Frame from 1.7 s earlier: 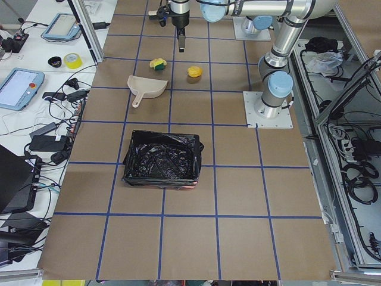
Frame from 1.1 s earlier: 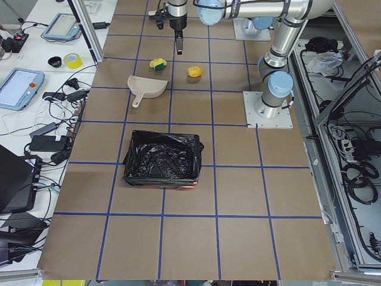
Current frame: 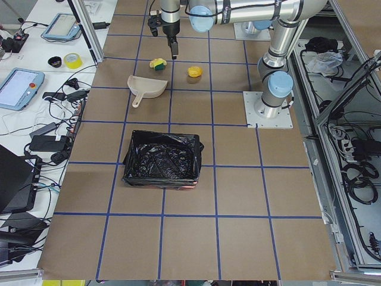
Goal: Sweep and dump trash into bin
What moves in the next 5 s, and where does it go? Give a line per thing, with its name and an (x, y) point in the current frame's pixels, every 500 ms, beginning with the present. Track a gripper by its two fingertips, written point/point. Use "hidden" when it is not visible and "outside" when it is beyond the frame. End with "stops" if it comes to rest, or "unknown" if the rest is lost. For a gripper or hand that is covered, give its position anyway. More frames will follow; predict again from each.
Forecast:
beige dustpan: (146, 89) (146, 89) (146, 89) (146, 89) (146, 89) (146, 89) (146, 89) (146, 86) (146, 82) stops
beige hand brush with black bristles: (164, 11) (164, 11) (164, 11) (164, 11) (164, 11) (164, 11) (164, 11) (164, 11) (163, 11) (163, 14) (163, 26)
robot's left gripper: (174, 59)/(170, 47) (171, 62)/(162, 52) (164, 67)/(149, 60) (151, 76)/(135, 71) (143, 90)/(127, 85) (143, 98)/(127, 94) (145, 102)/(130, 99) (140, 102)/(134, 101) (139, 97)/(133, 96) (145, 90)/(139, 89) (151, 93)/(145, 93)
robot's right gripper: outside outside outside outside outside (178, 6)/(173, 1) (182, 8)/(176, 4) (182, 9)/(177, 5) (180, 8)/(178, 7) (177, 5)/(176, 3) (179, 15)/(178, 13)

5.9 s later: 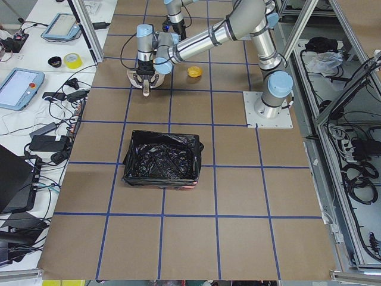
beige dustpan: (146, 79) (146, 79) (148, 80) (152, 81) (157, 83) (169, 85) (184, 87) (190, 88) stops
beige hand brush with black bristles: (163, 48) (156, 59) (155, 64) (165, 57) (175, 49) (184, 53) (193, 59) (195, 64) (190, 69) (184, 68) (176, 53)
yellow and green sponge: hidden hidden (149, 80) (153, 82) (156, 83) (168, 86) (183, 89) (190, 90) stops
robot's left gripper: (149, 92)/(143, 92) (150, 92)/(144, 92) (149, 92)/(144, 91) (148, 90)/(142, 90) (151, 95)/(145, 94) (174, 98)/(168, 97) (189, 100)/(184, 100) stops
robot's right gripper: (185, 49)/(186, 47) (178, 60)/(178, 59) (174, 62)/(175, 61) (180, 51)/(181, 49) (194, 46)/(195, 44) (210, 53)/(211, 50) (219, 61)/(220, 58) (214, 68)/(215, 66) (209, 74)/(209, 72) (204, 71)/(204, 69) (195, 53)/(196, 51)

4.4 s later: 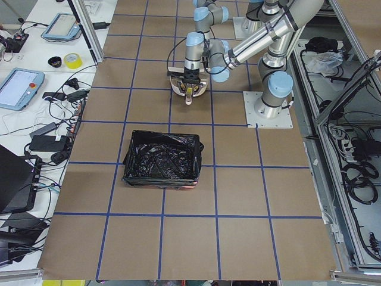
beige dustpan: (189, 87) (189, 87) (189, 86) (188, 86) (188, 86) (188, 86) (188, 86) (188, 85) (185, 81) (177, 71) (168, 76)
beige hand brush with black bristles: (186, 73) (178, 57) (175, 49) (182, 56) (189, 64) (194, 70) (191, 69) (187, 69) (179, 57) (167, 35) (159, 18)
robot's left gripper: (191, 100)/(185, 100) (191, 100)/(185, 100) (190, 99)/(185, 99) (190, 99)/(185, 99) (190, 99)/(185, 99) (189, 99)/(184, 98) (189, 99)/(184, 98) (189, 99)/(183, 98) (188, 95)/(182, 95) (180, 83)/(175, 83) (168, 86)/(162, 86)
robot's right gripper: (206, 73)/(206, 71) (198, 59)/(198, 57) (195, 44)/(195, 42) (213, 50)/(214, 48) (219, 63)/(220, 61) (214, 73)/(214, 71) (211, 76)/(211, 75) (208, 73)/(208, 71) (202, 60)/(203, 57) (185, 35)/(185, 33) (174, 12)/(174, 10)

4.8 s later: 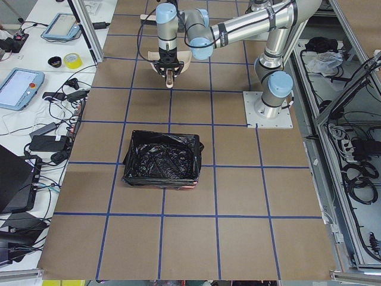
beige dustpan: (170, 65) (166, 90) (163, 115) (158, 139) (152, 156) (148, 160) (144, 164) (140, 164) (136, 151) (134, 136) (136, 111)
beige hand brush with black bristles: (159, 20) (158, 15) (158, 11) (159, 10) (162, 11) stops
yellow and green sponge: hidden hidden hidden hidden (159, 158) (161, 162) (164, 167) (165, 170) stops
robot's left gripper: (173, 81)/(167, 81) (166, 98)/(158, 98) (166, 134)/(158, 134) (161, 170)/(152, 170) (149, 186)/(140, 185) (136, 192)/(128, 188) (124, 181)/(116, 176) (113, 174)/(107, 168) (100, 149)/(95, 143) (109, 141)/(103, 135) (117, 112)/(110, 108)
robot's right gripper: (177, 20)/(177, 18) (173, 7)/(173, 5) (172, 8)/(172, 6) (174, 10)/(174, 8) (177, 11)/(177, 9) (177, 9)/(177, 5) (175, 1)/outside outside outside outside outside

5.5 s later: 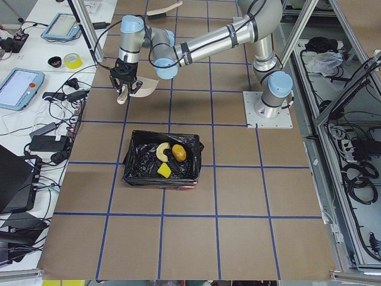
beige dustpan: (138, 88) (140, 89) (143, 90) (145, 90) stops
robot's left gripper: (128, 99)/(121, 98) (135, 97)/(129, 97) (138, 102)/(132, 101) (141, 104)/(135, 104) (145, 104)/(139, 104) (144, 105)/(138, 105) (143, 104)/(137, 104) (145, 101)/(135, 100) (146, 83)/(138, 80) (150, 67)/(143, 57) (160, 68)/(152, 56)

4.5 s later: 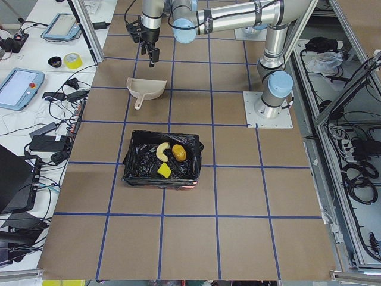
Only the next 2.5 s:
robot's left gripper: (150, 67)/(143, 57) (160, 68)/(153, 56) (172, 58)/(170, 45) (177, 52)/(177, 38) (178, 53)/(177, 40) (179, 56)/(179, 44)

